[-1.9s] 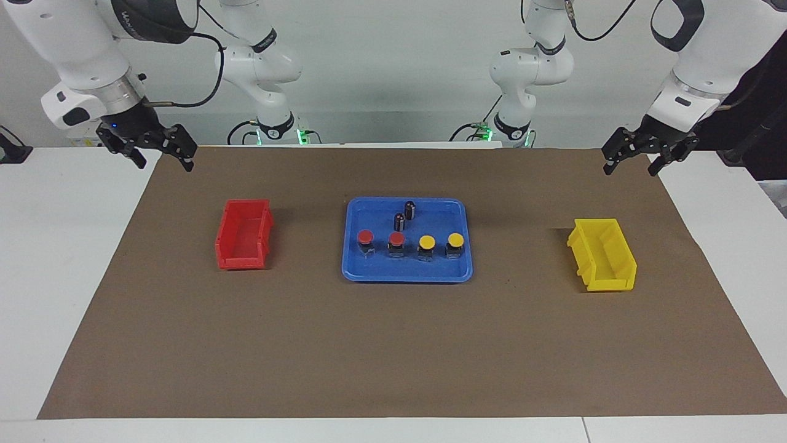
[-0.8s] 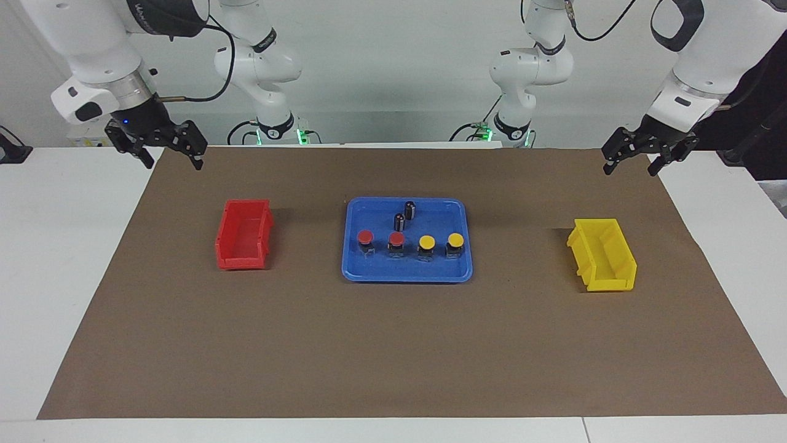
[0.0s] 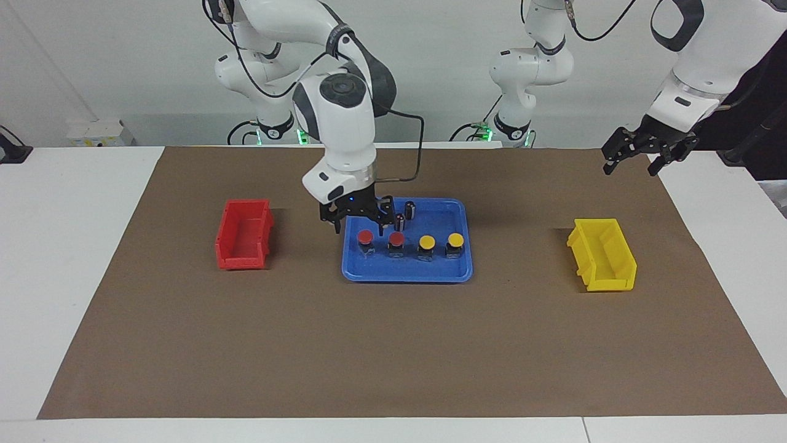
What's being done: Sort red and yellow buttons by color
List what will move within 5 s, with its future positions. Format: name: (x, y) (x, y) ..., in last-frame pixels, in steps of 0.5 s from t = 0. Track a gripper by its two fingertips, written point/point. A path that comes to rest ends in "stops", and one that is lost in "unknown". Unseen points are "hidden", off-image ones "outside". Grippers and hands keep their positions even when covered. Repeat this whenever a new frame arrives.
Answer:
red push button: (365, 244) (365, 244) (365, 244) (365, 244) (296, 227) (238, 217) (241, 222) (249, 225) stops
yellow push button: (454, 245) (454, 245) (454, 245) (454, 245) (454, 245) (454, 245) (454, 245) (466, 241) (551, 229) (605, 228) (604, 239)
robot's left gripper: (611, 172)/(652, 172) (613, 171)/(654, 171) (609, 169)/(649, 169) (576, 190)/(609, 188) (465, 222)/(491, 220) (451, 245)/(475, 242) (444, 244)/(466, 241) (452, 245)/(465, 242) (582, 218)/(598, 216) (612, 230)/(627, 229) (603, 237)/(617, 236)
robot's right gripper: (343, 234)/(382, 236) (354, 239)/(383, 240) (351, 238)/(375, 238) (356, 240)/(371, 240) (281, 222)/(299, 222) (220, 210)/(237, 208) (227, 219)/(243, 217) (239, 222)/(255, 220) (232, 206)/(261, 203) (382, 221)/(410, 222) (394, 249)/(420, 250)

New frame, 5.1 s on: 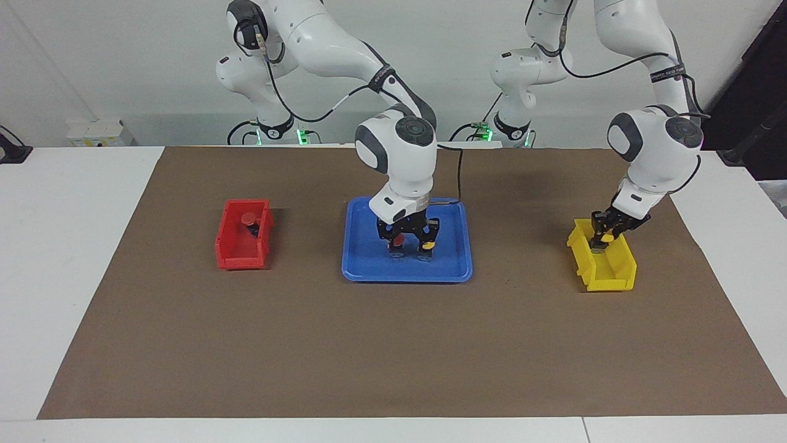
red push button: (396, 245) (396, 245) (396, 245) (365, 236) (270, 214) (236, 228) (241, 238) stops
yellow push button: (425, 247) (425, 247) (425, 247) (425, 247) (425, 247) (425, 247) (427, 251) (517, 252) (616, 257) (624, 259) (613, 263)
robot's left gripper: (599, 240)/(613, 239) (594, 239)/(618, 237) (605, 221)/(642, 220) (508, 226)/(545, 222) (420, 241)/(453, 236) (417, 247)/(440, 242) (424, 251)/(438, 248) (530, 252)/(545, 247) (625, 252)/(641, 248) (625, 255)/(639, 251) (610, 260)/(624, 257)
robot's right gripper: (393, 248)/(419, 250) (387, 245)/(412, 247) (383, 244)/(406, 246) (375, 244)/(389, 245) (251, 215)/(267, 215) (226, 230)/(240, 228) (233, 240)/(247, 238) (237, 245)/(251, 243) (228, 242)/(254, 239) (209, 222)/(241, 218) (149, 157)/(195, 155)

